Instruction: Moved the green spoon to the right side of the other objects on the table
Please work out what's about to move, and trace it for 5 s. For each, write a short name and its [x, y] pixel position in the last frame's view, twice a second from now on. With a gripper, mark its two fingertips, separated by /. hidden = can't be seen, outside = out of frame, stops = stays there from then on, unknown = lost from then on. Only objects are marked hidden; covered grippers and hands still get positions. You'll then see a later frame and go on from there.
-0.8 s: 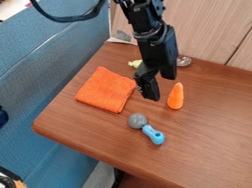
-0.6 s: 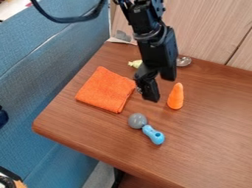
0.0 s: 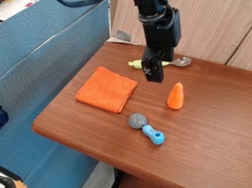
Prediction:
green-handled metal spoon: [159, 63] [159, 63] [159, 63] [159, 63] [160, 63] [160, 62] [163, 59] [170, 47] [191, 54] [202, 74] [204, 104]
black robot gripper: [156, 81]/[167, 60] [154, 65]/[151, 46] [152, 66]/[147, 49] [150, 67]/[143, 52] [148, 68]/[143, 55] [147, 68]/[145, 59] [149, 63]/[149, 55] [153, 50]/[156, 43] [170, 52]/[180, 46] [186, 68]/[199, 63] [194, 95]/[211, 93]

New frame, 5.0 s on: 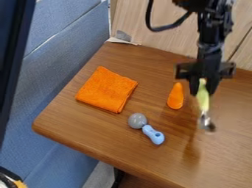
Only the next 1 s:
green-handled metal spoon: [204, 104] [203, 113] [202, 122]
black robot gripper: [194, 95]/[211, 93] [194, 102]/[212, 102] [194, 109]/[213, 110]

